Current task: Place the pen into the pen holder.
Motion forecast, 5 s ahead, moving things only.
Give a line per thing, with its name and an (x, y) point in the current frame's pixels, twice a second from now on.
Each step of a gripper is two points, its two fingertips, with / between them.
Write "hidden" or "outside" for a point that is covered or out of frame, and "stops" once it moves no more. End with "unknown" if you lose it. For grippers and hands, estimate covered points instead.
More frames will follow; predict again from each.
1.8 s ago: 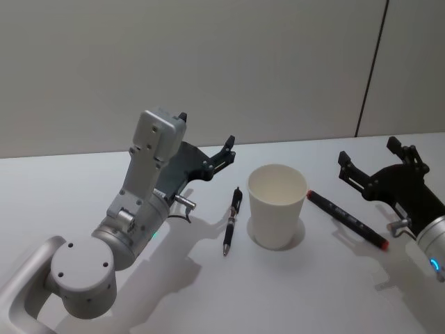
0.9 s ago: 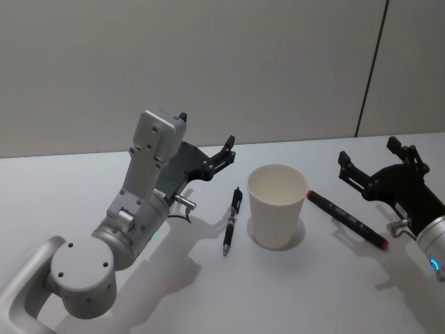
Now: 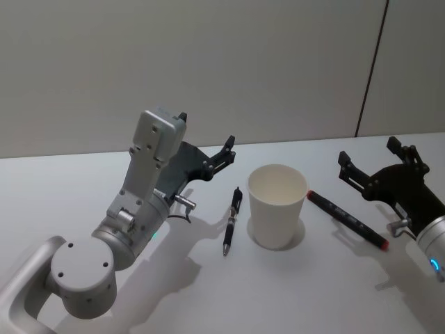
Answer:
robot's right gripper: (342, 154)/(389, 139) (342, 154)/(389, 139) (342, 154)/(389, 139) (342, 154)/(389, 139) (343, 161)/(388, 145) (337, 173)/(376, 152) (318, 180)/(353, 157) (305, 192)/(338, 170) (301, 199)/(334, 178) (298, 204)/(331, 184) (298, 206)/(330, 186)

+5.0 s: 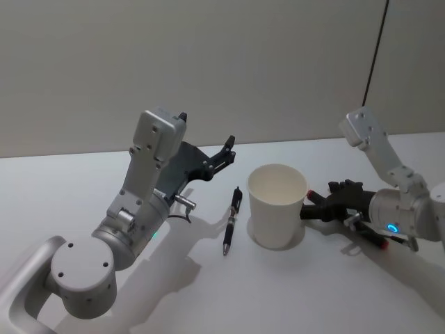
black marker with red ends: (348, 220) (348, 220) (346, 221) (345, 223) (345, 205) (346, 183) (342, 156) (336, 128) (308, 110) (270, 102) (258, 111)
robot's right gripper: (298, 206)/(330, 186) (300, 205)/(325, 189) (309, 200)/(318, 194) (311, 199)/(317, 195) (312, 194)/(317, 190) (313, 159)/(320, 155) (317, 109)/(324, 105) (313, 80)/(321, 75) (277, 77)/(284, 71) (233, 60)/(240, 54) (229, 74)/(236, 68)

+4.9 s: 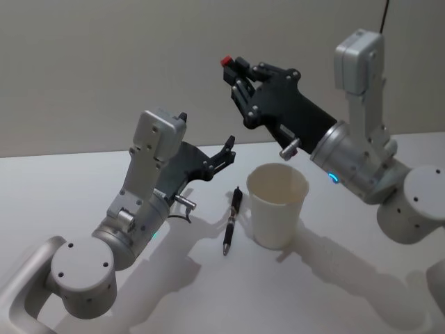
black marker with red ends: (259, 107) (258, 126) (257, 144) (266, 163) (273, 172) (269, 183) (269, 187) stops
robot's left gripper: (184, 117)/(229, 140) (184, 117)/(229, 140) (184, 117)/(229, 140) (184, 117)/(229, 140) (184, 117)/(229, 140) (184, 117)/(229, 140) (184, 117)/(229, 140) (184, 117)/(229, 140) (184, 117)/(229, 140) (185, 124)/(229, 147) (182, 163)/(224, 185)
robot's right gripper: (228, 71)/(236, 64) (226, 89)/(233, 83) (227, 110)/(234, 104) (237, 130)/(243, 124) (243, 139)/(250, 134) (243, 144)/(253, 135) (235, 150)/(262, 128) (249, 119)/(290, 89) (350, 41)/(398, 18) outside outside

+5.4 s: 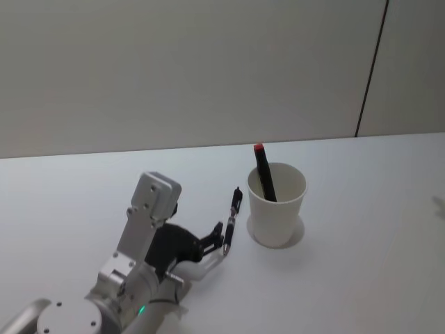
robot's left gripper: (176, 207)/(218, 227) (172, 221)/(215, 240) (177, 206)/(221, 223) (185, 203)/(230, 219) (195, 205)/(240, 221) (201, 217)/(245, 233) (205, 225)/(248, 241) (207, 228)/(250, 245) stops

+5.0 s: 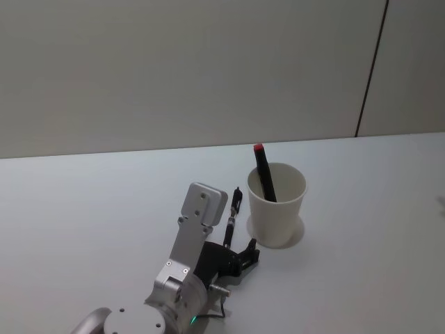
black and silver ballpoint pen: (232, 221) (232, 221) (233, 220) (238, 220) (238, 220) (227, 207) (197, 176) (169, 140) (154, 90) (169, 41) (201, 16)
robot's left gripper: (208, 229)/(251, 245) (213, 230)/(246, 242) (222, 234)/(235, 239) (225, 236)/(231, 238) (225, 236)/(231, 238) (220, 232)/(226, 234) (190, 204)/(196, 206) (155, 165)/(162, 167) (140, 119)/(148, 120) (159, 72)/(167, 73) (194, 42)/(202, 44)

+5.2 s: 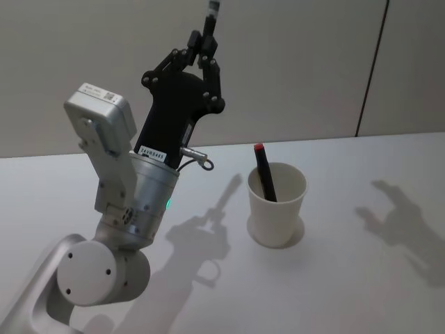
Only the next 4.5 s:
black and silver ballpoint pen: (214, 6) (223, 2) (226, 1) stops
robot's left gripper: (201, 37)/(210, 39) (209, 31)/(218, 33) (212, 29)/(220, 32) stops

